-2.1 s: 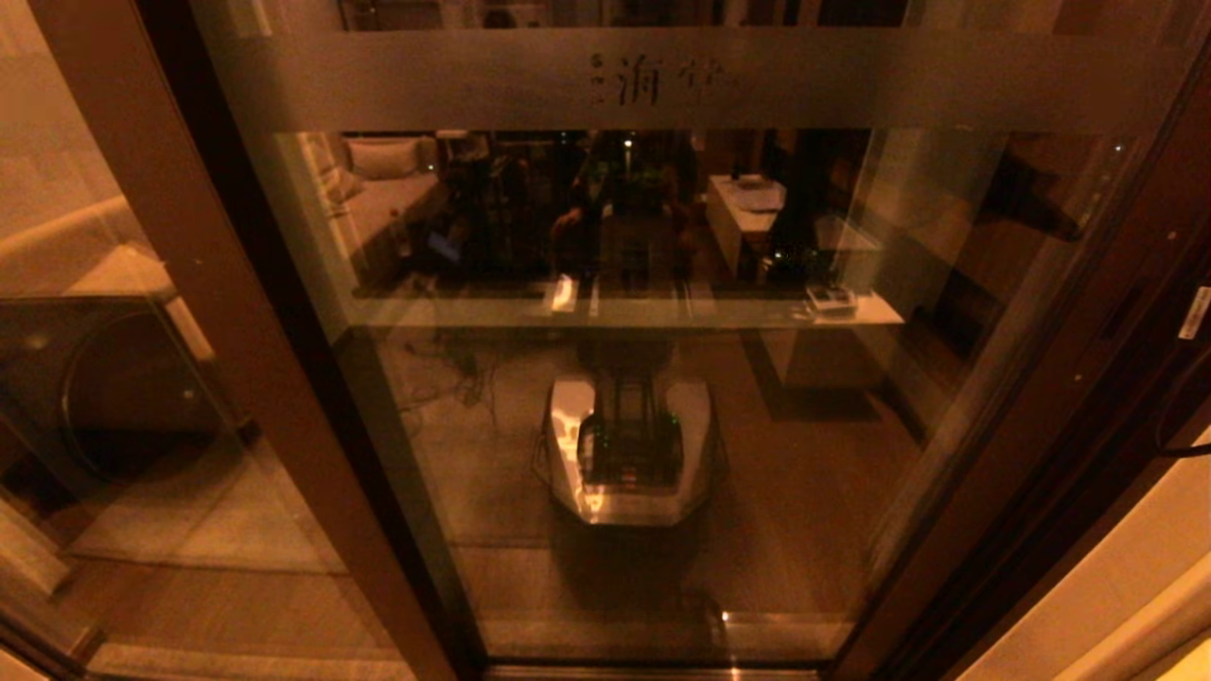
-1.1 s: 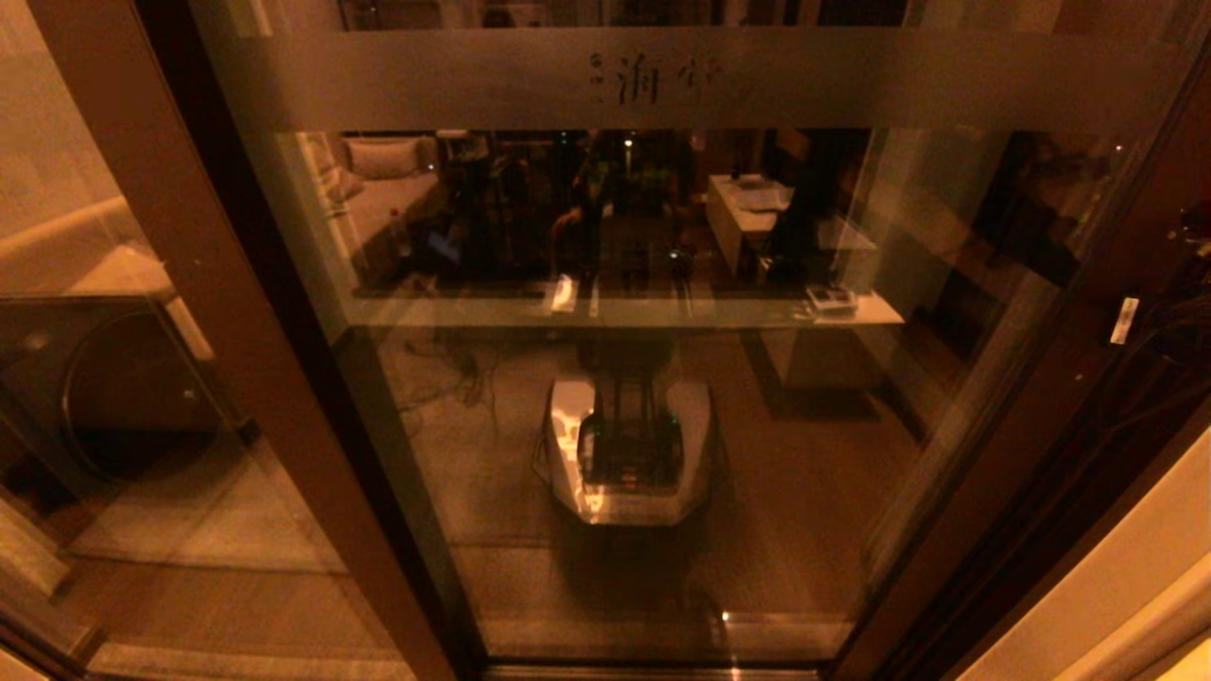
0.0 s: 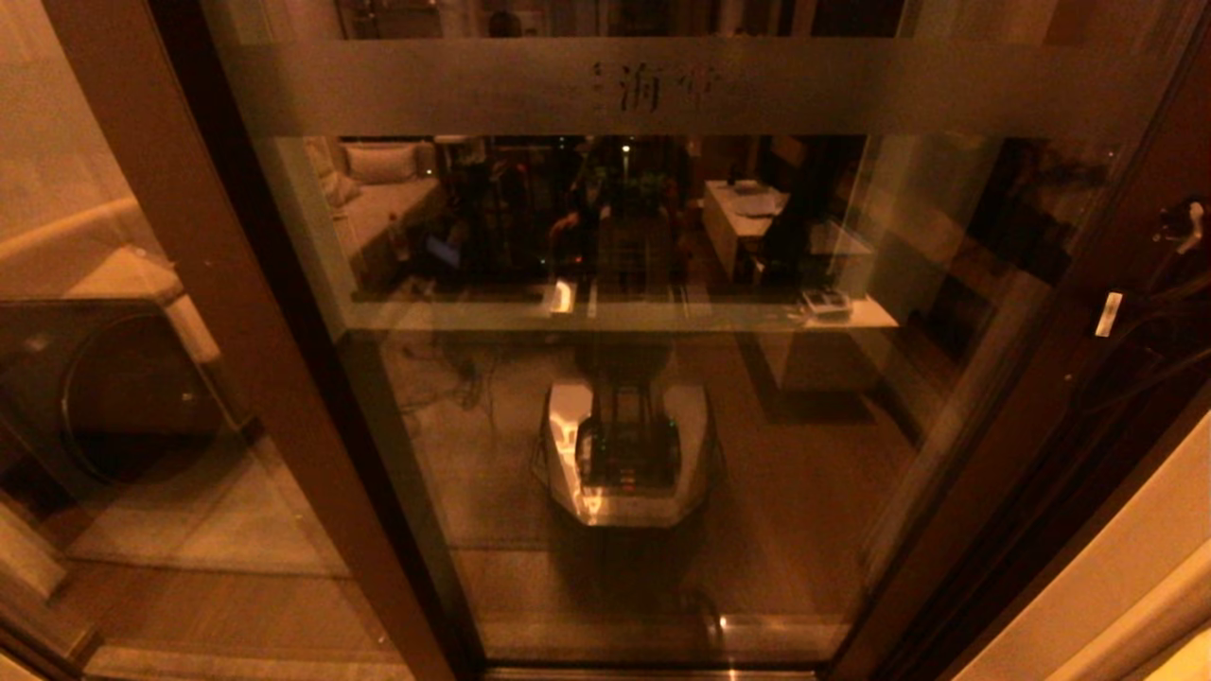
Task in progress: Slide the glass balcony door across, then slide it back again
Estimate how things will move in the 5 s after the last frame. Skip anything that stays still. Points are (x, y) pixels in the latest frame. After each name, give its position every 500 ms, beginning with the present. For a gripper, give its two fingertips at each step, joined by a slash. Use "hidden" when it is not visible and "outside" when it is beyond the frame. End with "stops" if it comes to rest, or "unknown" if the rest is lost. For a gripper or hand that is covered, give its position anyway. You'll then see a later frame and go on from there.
glass sliding door: (653, 306) (665, 306) (677, 306) (685, 306) (685, 306) (685, 306) (685, 306) (685, 307) (689, 310) (693, 311) (698, 312)
robot's right gripper: (1098, 298)/(1102, 298) (1114, 288)/(1118, 289) (1119, 295)/(1123, 296) (1155, 275)/(1159, 275) (1165, 271)/(1169, 271) (1148, 289)/(1152, 290) (1141, 296)/(1145, 296) stops

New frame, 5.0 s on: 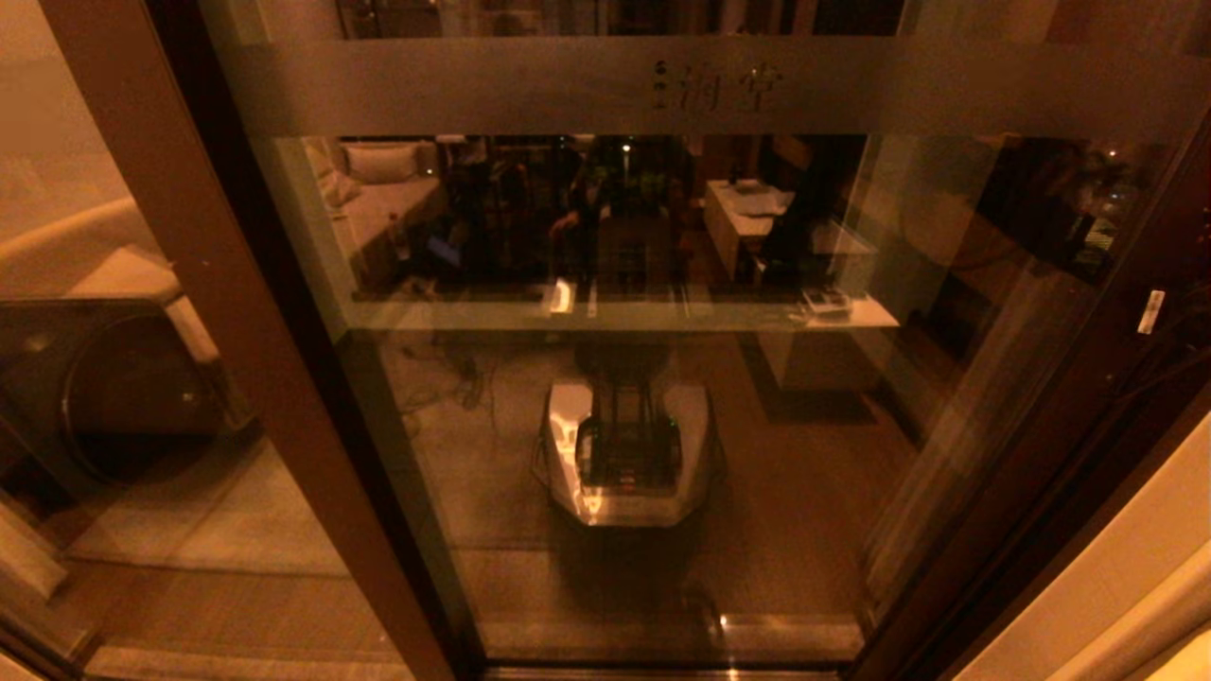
robot's right gripper: (1133, 297)/(1137, 297) (1140, 296)/(1144, 296) (1142, 295)/(1146, 296) (1146, 295)/(1150, 295) (1160, 288)/(1163, 288) outside outside outside stops

